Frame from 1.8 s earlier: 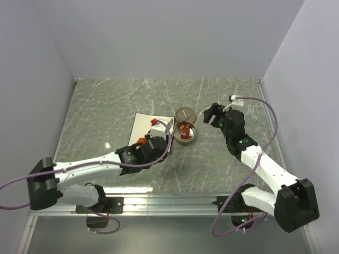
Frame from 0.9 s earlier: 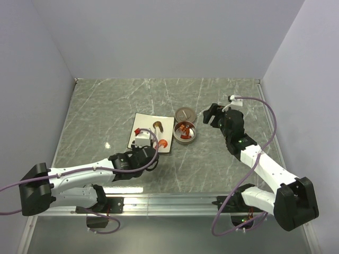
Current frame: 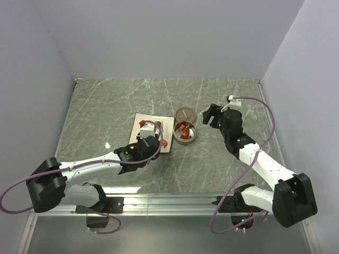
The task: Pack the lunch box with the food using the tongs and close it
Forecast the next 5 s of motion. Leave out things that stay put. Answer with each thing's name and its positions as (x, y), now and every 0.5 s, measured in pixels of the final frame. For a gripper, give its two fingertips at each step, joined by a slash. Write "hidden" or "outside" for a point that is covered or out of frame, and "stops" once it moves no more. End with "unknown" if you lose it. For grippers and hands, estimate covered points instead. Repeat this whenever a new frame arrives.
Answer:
metal tongs: (154, 141) (154, 141) (153, 141) (163, 137) (174, 134) (178, 137) (178, 141) (162, 142) (147, 148) (142, 151) (140, 151)
brown food piece: (158, 125) (158, 124) (157, 123) (169, 120) (182, 118) (188, 122) (189, 129) stops
robot's left gripper: (150, 144)/(156, 145) (150, 145)/(156, 146) (150, 146)/(154, 146) (151, 141)/(155, 141) (169, 140)/(173, 141) (174, 144)/(177, 145) (169, 144)/(178, 148) (157, 146)/(166, 148) (139, 156)/(148, 156) (133, 161)/(142, 160) (131, 161)/(141, 160)

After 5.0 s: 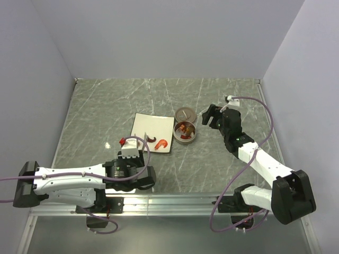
metal tongs: (140, 151) (134, 151) (138, 150) (141, 150) (143, 149) (144, 149) (144, 150) (144, 152) (144, 151) (146, 146) (158, 139)
orange-red chicken drumstick: (138, 142) (136, 142) (137, 142) (139, 142) (141, 142) (143, 142) (143, 142) (144, 142) (143, 140) (145, 131) (162, 121)
robot's left gripper: (131, 161)/(141, 160) (126, 162)/(136, 160) (125, 165)/(136, 164) (138, 161)/(147, 161) (140, 156)/(149, 155) (133, 162)/(143, 160) (137, 161)/(147, 160) (135, 163)/(145, 162) (138, 162)/(145, 161) (141, 156)/(146, 155) (153, 146)/(159, 147)

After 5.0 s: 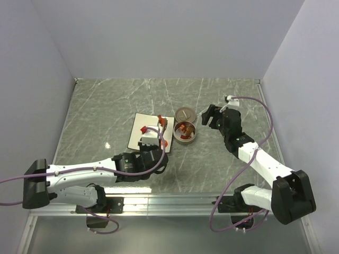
metal tongs: (157, 139) (166, 140) (174, 141) (177, 142) (160, 140) (148, 146) (145, 149) (145, 148) (155, 146) (160, 145) (162, 145)
orange-red chicken drumstick: (162, 121) (172, 123) (182, 126) (184, 129) stops
dark curved tentacle piece: hidden hidden (152, 138) (152, 138) (152, 138) (152, 138) (151, 138) (163, 134) stops
robot's left gripper: (153, 146)/(159, 147) (171, 143)/(176, 145) (172, 145)/(177, 147) (169, 145)/(177, 148) (154, 143)/(163, 145) (138, 155)/(148, 155) (142, 157)/(146, 157) (142, 156)/(145, 156) (149, 151)/(157, 152) (153, 150)/(159, 150) (154, 150)/(159, 150)

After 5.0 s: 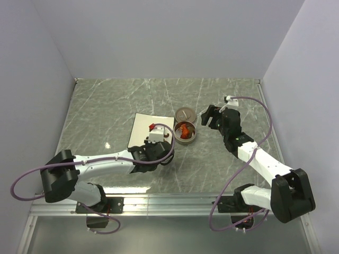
metal tongs: (162, 145) (159, 138) (167, 139) (172, 143) (173, 143) (170, 141) (159, 149) (153, 156) (154, 156) (157, 153) (159, 152)
dark curved tentacle piece: (164, 134) (165, 127) (173, 127) (178, 130) stops
robot's left gripper: (154, 150)/(159, 150) (154, 145)/(158, 145) (163, 145)/(167, 146) (169, 147)/(173, 148) (167, 147)/(174, 149) (164, 145)/(171, 147) (147, 160)/(154, 161) (145, 164)/(150, 165) (145, 166)/(150, 167) (149, 162)/(153, 163) (150, 160)/(156, 161)

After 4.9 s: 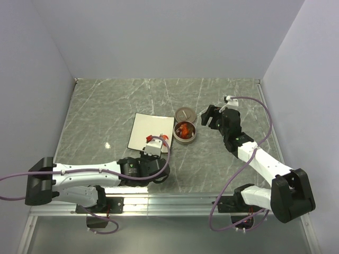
metal tongs: (158, 152) (160, 153) (161, 153) (157, 151) (155, 149) (162, 151) (162, 154) (163, 156) (164, 157) (162, 157) (160, 156)
robot's left gripper: (151, 160)/(156, 161) (150, 160)/(158, 161) (152, 159)/(159, 161) (148, 156)/(155, 157) (148, 154)/(154, 155) (157, 157)/(164, 159) (155, 160)/(163, 162) (154, 161)/(162, 163) (155, 163)/(163, 166) (154, 164)/(162, 166) (149, 164)/(157, 166)

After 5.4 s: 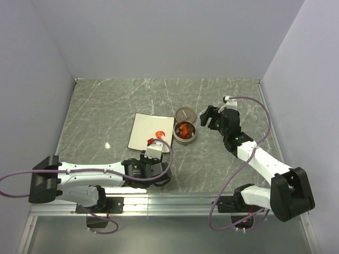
metal tongs: (159, 156) (158, 153) (157, 150) (157, 149) (155, 144) (153, 138) (157, 147) (157, 146) (154, 136) (152, 133) (151, 138)
robot's left gripper: (148, 163)/(156, 165) (147, 160)/(155, 162) (148, 158)/(152, 159) (150, 156)/(153, 156) (151, 153)/(154, 154) (149, 143)/(153, 144) (154, 153)/(159, 154) (152, 154)/(157, 155) (154, 140)/(159, 141) (146, 140)/(153, 142) (146, 144)/(153, 145)
robot's right gripper: (201, 116)/(214, 118) (201, 116)/(214, 118) (201, 116)/(214, 118) (201, 116)/(214, 118) (199, 117)/(211, 118) (180, 122)/(186, 120) (178, 120)/(187, 118) (179, 119)/(189, 116) (178, 120)/(188, 117) (179, 120)/(189, 117) (182, 119)/(192, 117)

